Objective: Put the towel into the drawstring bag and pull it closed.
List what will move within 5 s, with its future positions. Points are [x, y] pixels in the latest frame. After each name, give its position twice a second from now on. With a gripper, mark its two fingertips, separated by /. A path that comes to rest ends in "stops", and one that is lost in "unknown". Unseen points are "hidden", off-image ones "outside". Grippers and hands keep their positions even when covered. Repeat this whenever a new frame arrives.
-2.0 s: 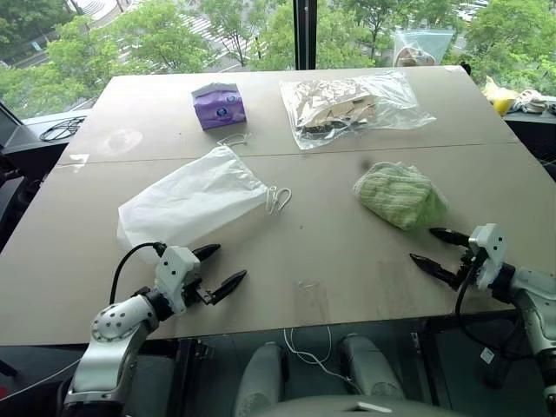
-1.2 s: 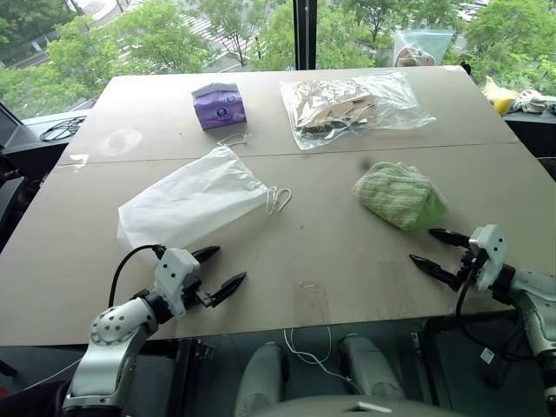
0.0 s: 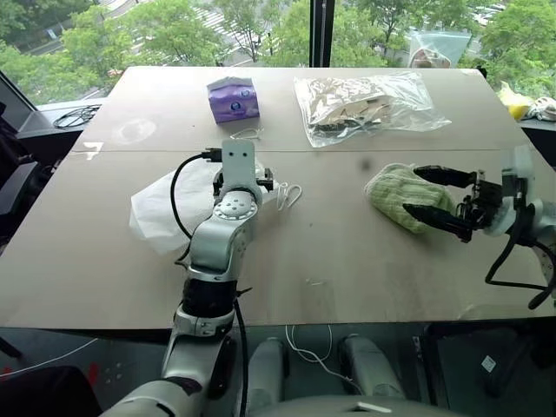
white drawstring bag: [202, 195] [199, 197] [199, 196] [196, 198] [177, 202] [135, 212] [132, 213] [129, 214] [123, 217] [140, 205] [233, 154]
left gripper: [229, 169]/[264, 170] [235, 161]/[268, 167] [248, 162]/[277, 169] [244, 166]/[262, 169] [226, 171]/[234, 173] [186, 184]/[192, 186] [188, 190]/[194, 192] [191, 196]/[197, 198] [197, 200]/[202, 201] [206, 193]/[210, 194] [253, 165]/[257, 169]

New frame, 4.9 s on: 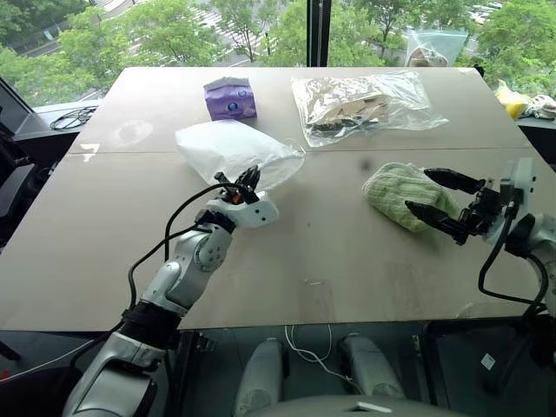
white drawstring bag: [236, 154] [220, 155] [208, 157] [207, 157] [207, 158] [219, 159] [231, 160] [242, 162] [249, 157] [253, 158] [250, 154]
green towel: [408, 196] [408, 196] [407, 197] [402, 199] [391, 208] [355, 212] [333, 211] [314, 208] [301, 201] [305, 175] [298, 168]
left gripper: [255, 166]/[260, 169] [243, 163]/[247, 166] [233, 158]/[238, 161] [236, 163]/[241, 166] [240, 168]/[244, 170] [251, 171]/[256, 174] [262, 169]/[266, 171] [273, 166]/[277, 167] [287, 170]/[291, 171] [307, 174]/[311, 177] [327, 171]/[329, 174]
right gripper: [404, 201]/[423, 171] [403, 201]/[423, 172] [402, 201]/[420, 174] [401, 201]/[411, 187] [396, 206]/[399, 203] [361, 211]/[363, 208] [338, 211]/[340, 208] [318, 209]/[320, 207] [303, 197]/[305, 195] [312, 168]/[316, 166] [308, 168]/[313, 162]

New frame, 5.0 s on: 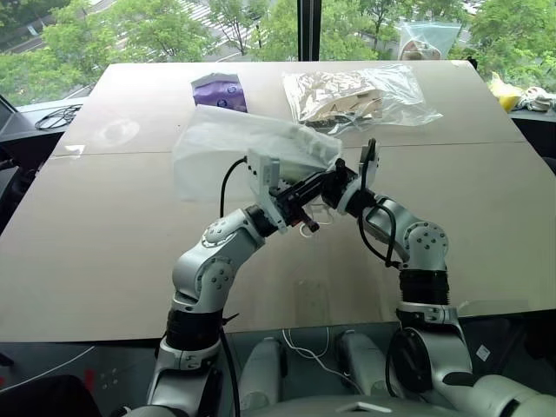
white drawstring bag: [250, 154] [282, 157] [275, 158] [275, 157] [276, 157] [274, 155] [272, 155] [275, 155] [274, 154] [271, 149] [291, 102]
green towel: [298, 168] [304, 171] [296, 171] [293, 170] [293, 170] [292, 170] [291, 171] [294, 170] [291, 169] [281, 165] [291, 115]
left gripper: [327, 171]/[329, 174] [327, 162]/[330, 164] [301, 154]/[305, 156] [293, 152]/[297, 154] [290, 151]/[294, 154] [272, 158]/[282, 162] [243, 174]/[262, 181] [261, 202]/[278, 212] [262, 196]/[271, 203] [175, 139]/[180, 141] [109, 80]/[113, 81]
right gripper: [308, 168]/[313, 162] [313, 169]/[318, 164] [307, 164]/[310, 161] [344, 169]/[364, 157] [361, 156]/[372, 148] [363, 143]/[368, 139] [357, 135]/[361, 131] [352, 133]/[356, 129] [356, 135]/[361, 131] [371, 126]/[375, 123] [458, 63]/[463, 62]

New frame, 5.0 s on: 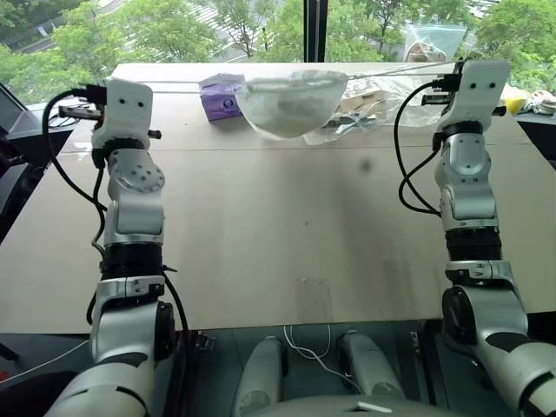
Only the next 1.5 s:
white drawstring bag: [291, 102] [291, 120] [299, 138] [301, 172]
green towel: [291, 115] [293, 142] [297, 146] [301, 176]
left gripper: [109, 80]/[113, 81] [89, 98]/[94, 98] [80, 124]/[85, 124] [197, 153]/[217, 158]
right gripper: [458, 63]/[463, 62] [475, 65]/[480, 63] [495, 98]/[501, 96] [392, 158]/[414, 146]

